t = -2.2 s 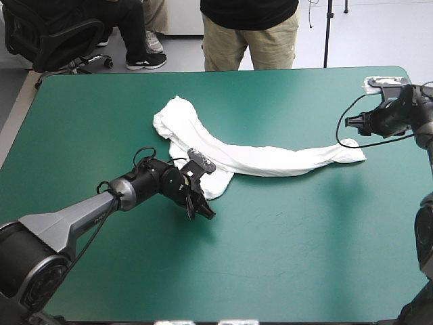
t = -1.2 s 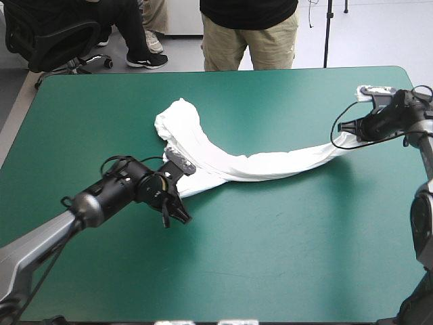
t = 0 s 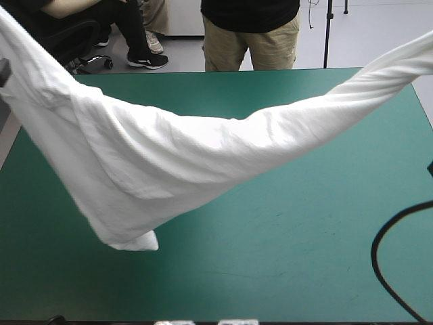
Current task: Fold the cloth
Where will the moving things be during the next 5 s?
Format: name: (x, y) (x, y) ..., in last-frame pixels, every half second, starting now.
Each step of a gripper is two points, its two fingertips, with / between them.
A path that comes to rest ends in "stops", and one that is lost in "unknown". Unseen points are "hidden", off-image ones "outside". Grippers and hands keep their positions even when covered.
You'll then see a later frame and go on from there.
white cloth: (166, 148) (205, 156) (228, 162) (227, 165) (227, 165) (227, 165) (227, 164) (227, 163) (226, 162) (223, 160) (194, 144)
left gripper: outside outside (176, 87)/(182, 90) (171, 111)/(188, 122) (163, 123)/(180, 137) (159, 179)/(176, 195) (160, 216)/(171, 227) (164, 219)/(166, 221) (156, 211)/(159, 214) (137, 192)/(140, 195) (58, 121)/(60, 125)
right gripper: outside outside (350, 101)/(351, 95) (349, 115)/(352, 99) (358, 100)/(360, 79) (366, 101)/(368, 77) (371, 106)/(373, 81) (366, 122)/(368, 102) (356, 129)/(358, 118) (349, 117)/(349, 112) (349, 68)/(350, 63)

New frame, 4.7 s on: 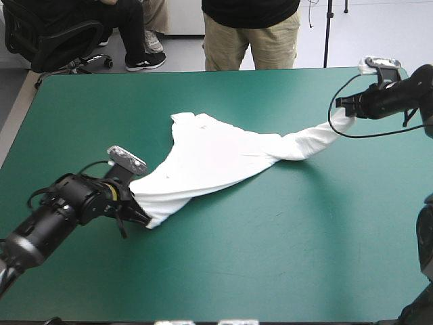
white cloth: (221, 159) (180, 134) (197, 116) (203, 144) (223, 162) (227, 163) stops
left gripper: (130, 184)/(133, 188) (17, 85)/(20, 89) outside outside (154, 101)/(157, 104) (153, 102)/(163, 110) (152, 113)/(173, 128) (175, 165)/(190, 185) (203, 218)/(211, 241) (213, 222)/(219, 239) (216, 222)/(220, 230)
right gripper: (346, 112)/(346, 109) (355, 41)/(355, 35) (416, 14)/(418, 8) (390, 54)/(391, 49) (357, 91)/(358, 88) (352, 108)/(354, 99) (361, 102)/(364, 83) (373, 95)/(376, 71) (375, 96)/(378, 71) (371, 102)/(374, 79) (363, 115)/(368, 98)

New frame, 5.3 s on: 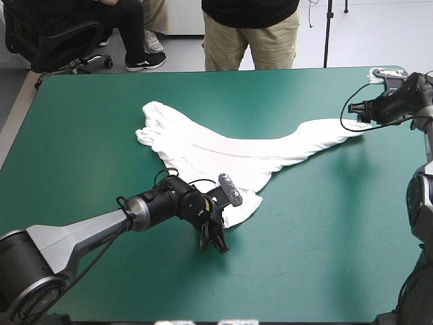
white cloth: (228, 161) (228, 161) (221, 157) (192, 127) (144, 129) (133, 131) (164, 128) (194, 125) (212, 127) stops
left gripper: (218, 222)/(220, 225) (217, 222)/(219, 225) (191, 214)/(193, 217) (65, 148)/(69, 153) outside outside outside outside (144, 77)/(158, 82) (166, 116)/(184, 125) (190, 171)/(208, 184)
right gripper: (359, 122)/(364, 108) (357, 133)/(358, 129) (348, 117)/(348, 113) (343, 49)/(344, 44) outside outside outside outside (338, 72)/(341, 57) (354, 71)/(357, 47) (358, 73)/(361, 46)

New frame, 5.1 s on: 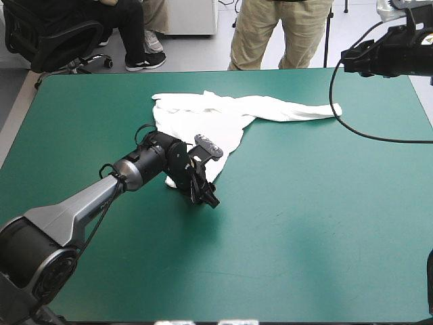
white cloth: (212, 128) (212, 128) (212, 128) (212, 128) (210, 132) (199, 149) (188, 167) (207, 191) (169, 184) (207, 170) (211, 156)
left gripper: (193, 178)/(210, 191) (195, 190)/(198, 192) (194, 190)/(196, 192) (194, 190)/(196, 192) (180, 183)/(183, 185) (116, 152)/(119, 155) (51, 122)/(56, 126) outside outside (129, 91)/(133, 94) (169, 92)/(177, 96)
right gripper: (359, 73)/(361, 46) (355, 78)/(358, 53) (349, 88)/(352, 70) (335, 106)/(338, 93) (331, 103)/(331, 100) (333, 70)/(334, 65) (336, 37)/(336, 30) (405, 99)/(408, 91) (381, 123)/(384, 116) (346, 113)/(348, 107) (329, 112)/(334, 98)

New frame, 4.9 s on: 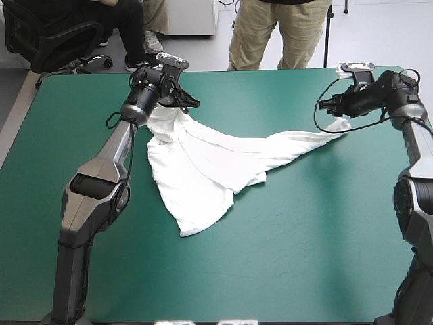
left gripper: (170, 92)/(175, 95) (164, 90)/(184, 99) (165, 99)/(184, 111) (173, 172)/(189, 188) (180, 207)/(191, 221) (186, 216)/(191, 222) (189, 219)/(191, 222) (189, 219)/(191, 222) (189, 219)/(191, 222) (167, 195)/(170, 198) (133, 157)/(137, 161)
right gripper: (329, 113)/(334, 100) (332, 106)/(336, 89) (340, 98)/(344, 76) (341, 142)/(345, 117) (342, 157)/(346, 132) (343, 151)/(347, 128) (343, 145)/(346, 127) (342, 139)/(344, 127) (341, 132)/(342, 127) (335, 119)/(336, 115) (325, 101)/(326, 97)

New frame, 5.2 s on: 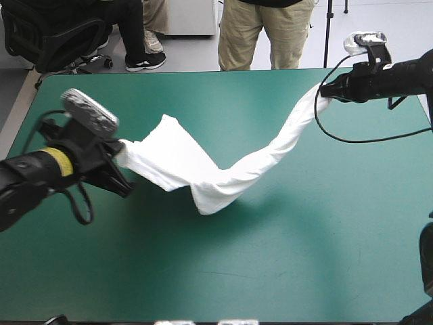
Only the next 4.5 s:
white cloth: (211, 166) (112, 119) (174, 129) (209, 133) (207, 130) (210, 135) stops
left gripper: (119, 141)/(122, 145) outside outside (147, 64)/(152, 66) (160, 67)/(163, 69) (154, 89)/(176, 95) (157, 113)/(177, 122) (160, 169)/(178, 181) (160, 186)/(176, 194) (173, 192)/(176, 194)
right gripper: (321, 93)/(322, 89) (352, 42)/(354, 35) (400, 86)/(402, 78) (377, 73)/(378, 68) (345, 97)/(346, 93) (338, 109)/(341, 90) (344, 105)/(346, 82) (351, 121)/(353, 94) (352, 125)/(355, 97) (352, 128)/(354, 99)

